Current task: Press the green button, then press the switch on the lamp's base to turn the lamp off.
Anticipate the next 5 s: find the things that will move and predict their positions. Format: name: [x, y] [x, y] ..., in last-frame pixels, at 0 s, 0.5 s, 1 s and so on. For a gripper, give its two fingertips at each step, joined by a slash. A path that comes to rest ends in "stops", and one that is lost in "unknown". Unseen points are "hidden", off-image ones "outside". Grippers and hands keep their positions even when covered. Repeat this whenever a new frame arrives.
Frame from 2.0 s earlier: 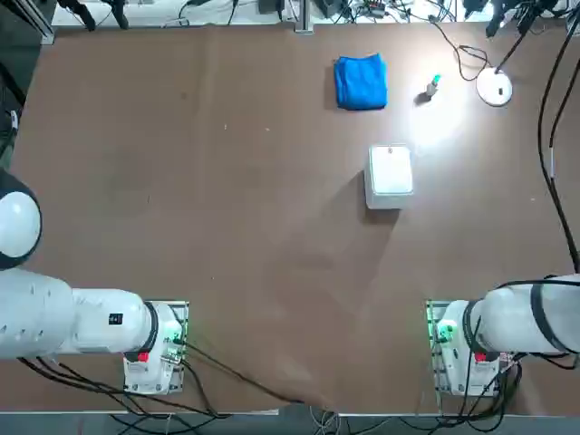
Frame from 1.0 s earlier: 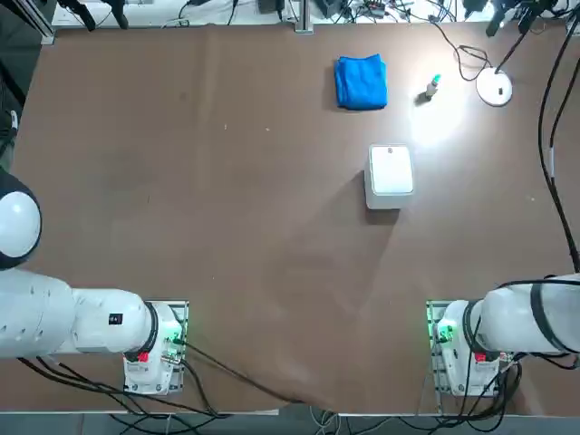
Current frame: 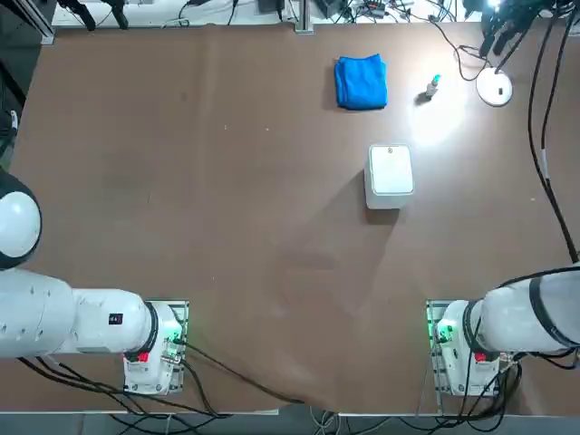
right gripper: [482, 55]/[496, 54] [473, 52]/[478, 52] [444, 59]/[449, 59] [436, 69]/[440, 69] [435, 75]/[440, 75] [435, 76]/[439, 76] stops

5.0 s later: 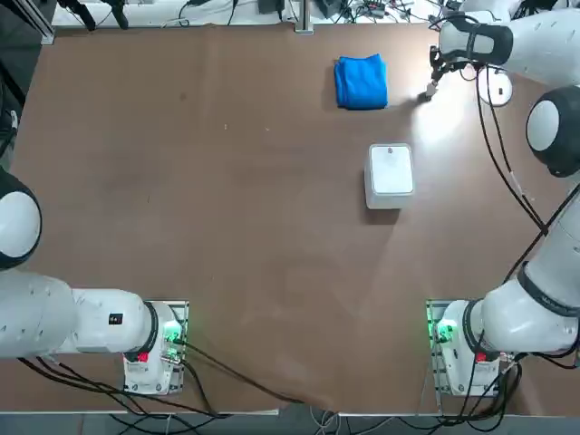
right gripper: [433, 80]/[438, 80] [440, 67]/[444, 67] [455, 63]/[459, 63] [492, 78]/[497, 79] [518, 91]/[523, 93] [511, 98]/[515, 100] [504, 101]/[508, 103] [500, 95]/[504, 97] [497, 94]/[500, 95] stops

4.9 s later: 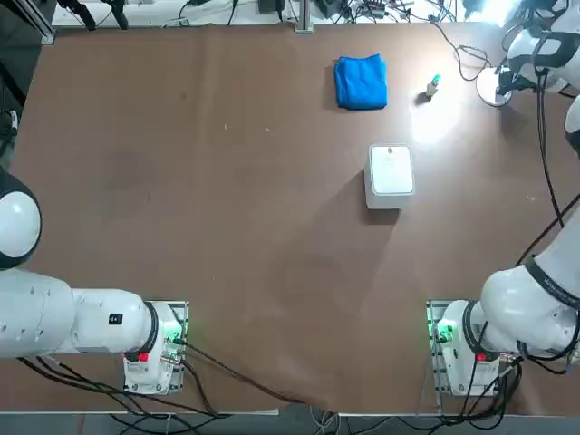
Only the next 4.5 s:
right gripper: [496, 92]/[499, 94] [495, 93]/[498, 95] [494, 95]/[497, 97] [496, 95]/[500, 97] [506, 85]/[513, 88] [506, 63]/[525, 69] [491, 38]/[519, 41] [488, 27]/[521, 24] [502, 28]/[536, 27] [502, 29]/[536, 27]

